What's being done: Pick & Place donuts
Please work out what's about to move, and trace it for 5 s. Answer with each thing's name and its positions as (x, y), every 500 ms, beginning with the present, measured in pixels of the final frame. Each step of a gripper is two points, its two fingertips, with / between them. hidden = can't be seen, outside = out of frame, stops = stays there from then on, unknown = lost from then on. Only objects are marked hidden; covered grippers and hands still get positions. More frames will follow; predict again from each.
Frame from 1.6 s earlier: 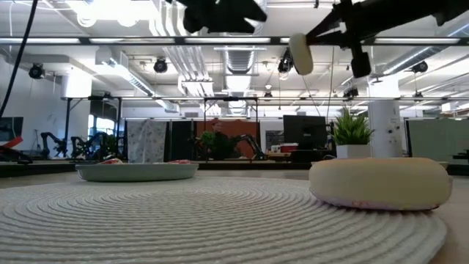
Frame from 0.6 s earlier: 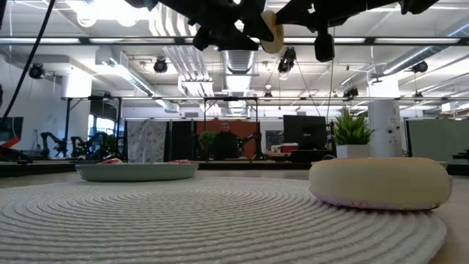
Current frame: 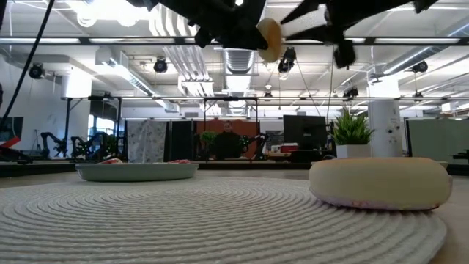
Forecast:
donut with dark icing: (269, 40) (305, 87) (340, 133) (354, 149) (360, 156) stops
donut with purple icing: (380, 184) (380, 184) (380, 184) (380, 184) (380, 184) (380, 184) (380, 184) (380, 184) (373, 160) (361, 120) (348, 81)
robot's left gripper: (262, 47)/(262, 46) (282, 91)/(282, 91) (324, 137)/(324, 137) (328, 145)/(327, 150) (325, 132)/(323, 146) (289, 114)/(288, 120) (220, 79)/(220, 80) (188, 81)/(189, 81) (188, 82)/(187, 83) stops
robot's right gripper: (279, 26)/(283, 38) (336, 30)/(344, 47) (341, 20)/(348, 37) (345, 17)/(351, 34) (342, 21)/(348, 37) (369, 46)/(379, 63) (395, 72)/(393, 89) (430, 92)/(397, 102) (427, 142)/(380, 143) (445, 188)/(405, 184) (362, 102)/(362, 102)

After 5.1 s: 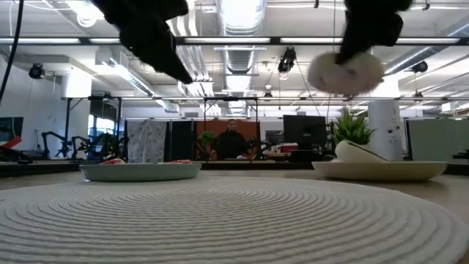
donut with purple icing: (346, 73) (314, 35) (304, 31) (299, 35) (295, 49) (296, 66) (301, 65) (303, 61) (305, 56) (307, 56) (314, 69)
robot's left gripper: (189, 80)/(189, 81) (240, 12)/(250, 8) (278, 16)/(291, 9) (286, 35)/(299, 28) (290, 45)/(291, 45) (283, 75)/(283, 75) (294, 58)/(294, 59) (288, 57)/(288, 58) (290, 58)/(290, 58) (290, 59)/(290, 60) (283, 56)/(287, 65)
robot's right gripper: (343, 72)/(343, 72) (306, 21)/(307, 21) (299, 26)/(299, 26) (297, 25)/(298, 25) (300, 19)/(301, 24) (354, 36)/(364, 56) (330, 36)/(340, 56) (316, 40)/(327, 60) (314, 45)/(325, 64) (310, 51)/(317, 64) (321, 68)/(322, 70)

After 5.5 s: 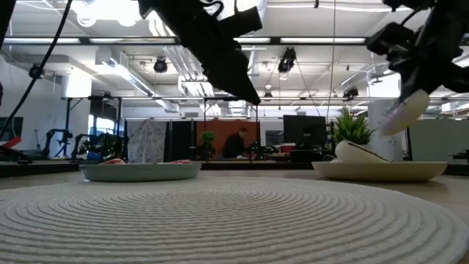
donut with dark icing: (361, 157) (352, 157) (344, 157) (339, 157) (342, 157) stops
donut with purple icing: (404, 113) (400, 127) (397, 141) (401, 151) (408, 152) (404, 151) (404, 153) (407, 159) stops
cream plate: (380, 171) (374, 171) (368, 171) (366, 171) (369, 172) (373, 172) stops
robot's left gripper: (253, 95)/(256, 101) (247, 76)/(253, 78) (241, 61)/(247, 61) (238, 64)/(243, 65) (231, 52)/(236, 52) (225, 47)/(231, 46) (222, 51)/(228, 49) (219, 49)/(224, 48) (194, 34)/(197, 27) (150, 44)/(154, 32) (142, 30)/(143, 12)
robot's right gripper: (406, 107)/(407, 107) (412, 138)/(414, 139) (393, 147)/(406, 152) (397, 146)/(416, 153) (402, 138)/(420, 145) (401, 142)/(416, 147) (406, 143)/(417, 147) (404, 130)/(415, 132) (359, 76)/(368, 81) (358, 70)/(367, 75) (353, 48)/(355, 63)

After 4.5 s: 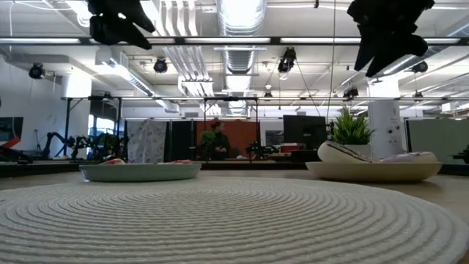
robot's left gripper: (150, 44)/(154, 32) (142, 30)/(143, 12) (132, 18)/outside (134, 20)/outside (122, 36)/(114, 16) (111, 62)/(102, 43) (110, 76)/(102, 58) (110, 71)/(101, 53) (110, 71)/(101, 53) (111, 72)/(102, 54) (117, 77)/(111, 60)
robot's right gripper: (358, 70)/(367, 75) (353, 48)/(355, 63) (380, 15)/(377, 34) (382, 10)/(370, 31) (375, 35)/(365, 54) (371, 47)/(363, 64) stops

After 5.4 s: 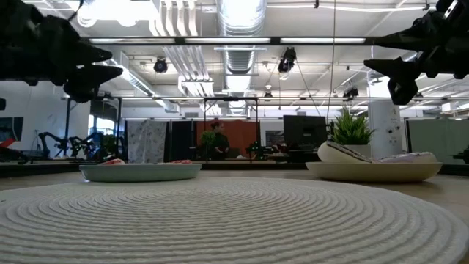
robot's right gripper: (372, 46)/(365, 63) (372, 46)/(365, 63) (372, 46)/(365, 63) (372, 46)/(365, 63) (375, 56)/(367, 70) (378, 60)/(367, 66) (383, 59)/(370, 65) stops

